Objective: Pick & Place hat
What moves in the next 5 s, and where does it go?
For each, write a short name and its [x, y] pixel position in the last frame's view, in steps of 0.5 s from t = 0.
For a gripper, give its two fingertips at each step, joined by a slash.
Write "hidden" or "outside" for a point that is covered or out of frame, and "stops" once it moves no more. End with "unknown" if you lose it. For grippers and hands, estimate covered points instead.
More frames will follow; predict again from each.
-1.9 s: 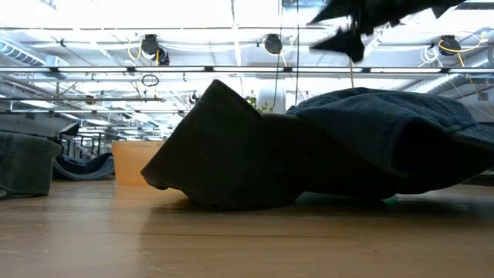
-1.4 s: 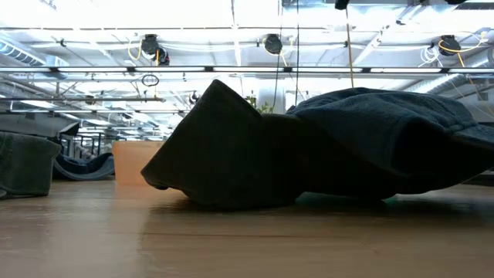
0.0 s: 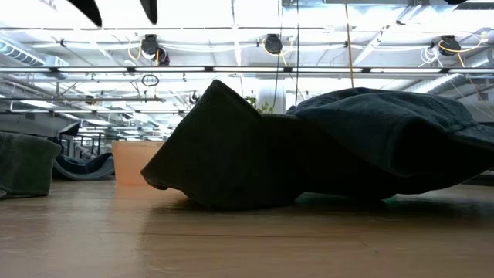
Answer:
olive green cap: [259, 151] [259, 151] [259, 151] [258, 149] [256, 147] [255, 144] [205, 103] [204, 66] [236, 31] [213, 23] [225, 16]
blue denim cap: [395, 137] [395, 137] [395, 137] [396, 137] [397, 137] [398, 137] [389, 152] [385, 161] [383, 165] stops
robot's left gripper: [156, 31]/[104, 32] [167, 94]/[113, 98] [182, 146]/[130, 155] [195, 185]/[147, 197] [177, 192]/[159, 195] [152, 156]/[151, 156] [130, 56]/[129, 55] outside outside outside outside

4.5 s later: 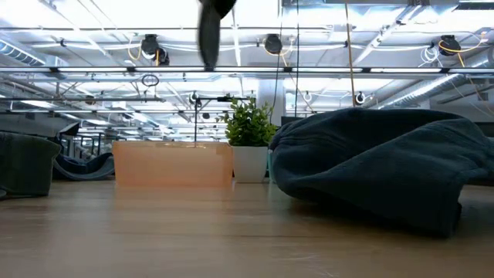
olive green cap: [213, 23] [225, 16] [199, 17] [223, 19] [245, 27] [259, 28] [261, 26] [261, 25] [260, 26] [262, 23] [280, 17]

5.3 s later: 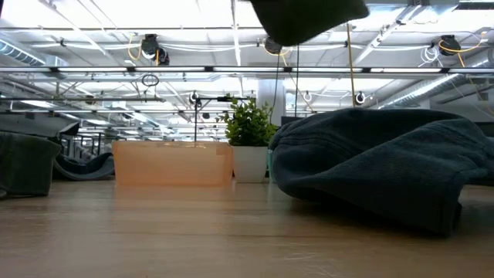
olive green cap: [304, 15] [313, 22] [315, 37] [316, 53] [314, 71] [312, 96] [315, 119] [316, 127] [316, 136] stops
robot's right gripper: outside outside outside outside [307, 20]/[307, 20] [310, 51]/[310, 52] [316, 89]/[316, 89] [316, 101]/[316, 101] [316, 134]/[316, 134] [318, 133]/[319, 133] [309, 101]/[309, 104]

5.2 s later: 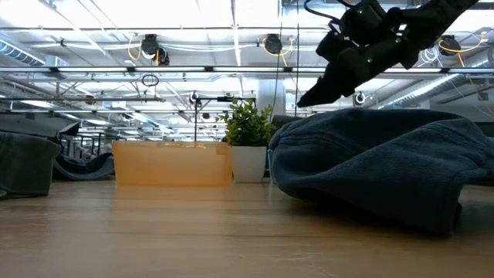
robot's right gripper: [303, 92]/[301, 97] [304, 129]/[302, 134] [300, 92]/[300, 100] [313, 14]/[311, 31] outside outside outside outside outside outside outside

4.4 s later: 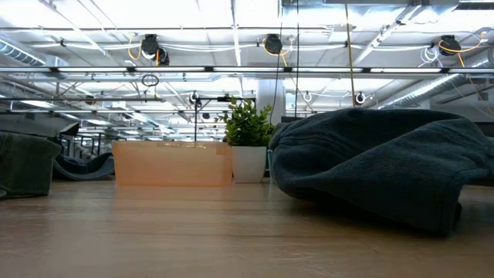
olive green cap: [25, 164] [25, 164] [25, 164] [29, 168] [31, 169] [43, 145] [74, 82] [104, 20] [139, 10] [167, 3] [198, 6]

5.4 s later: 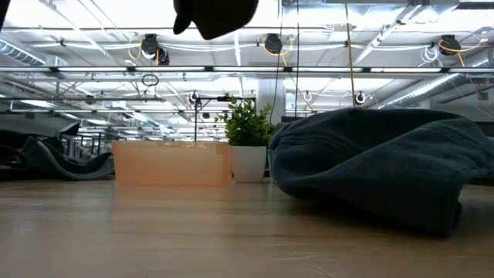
olive green cap: [216, 15] [245, 12] [256, 12] [254, 13] [252, 13] [252, 12] [252, 10] [269, 8] [301, 7] [313, 4] [320, 3]

